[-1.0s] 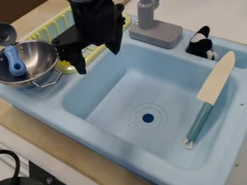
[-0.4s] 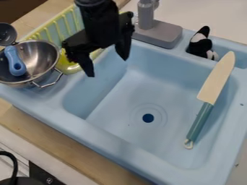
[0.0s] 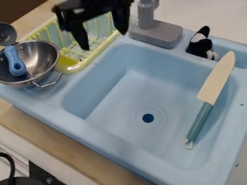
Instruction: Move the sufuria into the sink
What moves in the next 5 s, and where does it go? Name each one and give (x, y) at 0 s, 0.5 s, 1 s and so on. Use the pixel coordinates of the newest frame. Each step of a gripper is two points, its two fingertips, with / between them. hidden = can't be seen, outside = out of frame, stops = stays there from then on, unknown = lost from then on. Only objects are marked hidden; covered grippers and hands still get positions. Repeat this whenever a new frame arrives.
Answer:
steel two-handled pot: (25, 64) (25, 64) (25, 64) (26, 64) (26, 65) (30, 66) (49, 70) (94, 88) (113, 93) (134, 96) (137, 100)
grey scoop with blue handle: (10, 48) (10, 48) (10, 48) (10, 48) (8, 51) (8, 57) (25, 58) (69, 76) (87, 81) (108, 87) (112, 91)
black robot gripper: (86, 50)/(123, 34) (52, 55)/(93, 42) (36, 68)/(76, 55) (43, 71)/(78, 61) (49, 71)/(74, 66) (58, 68)/(70, 65) (76, 72)/(87, 70) (123, 90)/(133, 88) (142, 101)/(151, 98) (160, 107)/(167, 108) (160, 110)/(168, 112)

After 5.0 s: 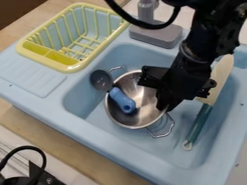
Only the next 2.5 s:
steel two-handled pot: (137, 100) (137, 101) (137, 101) (143, 105) (148, 108) (148, 108)
grey scoop with blue handle: (112, 91) (114, 92) (115, 91) (123, 91) (131, 92) (132, 92)
black robot gripper: (160, 110)/(168, 112) (155, 111)/(170, 113) (139, 109)/(174, 109) (137, 103)/(178, 96) (129, 91)/(170, 78) (102, 80)/(143, 67)

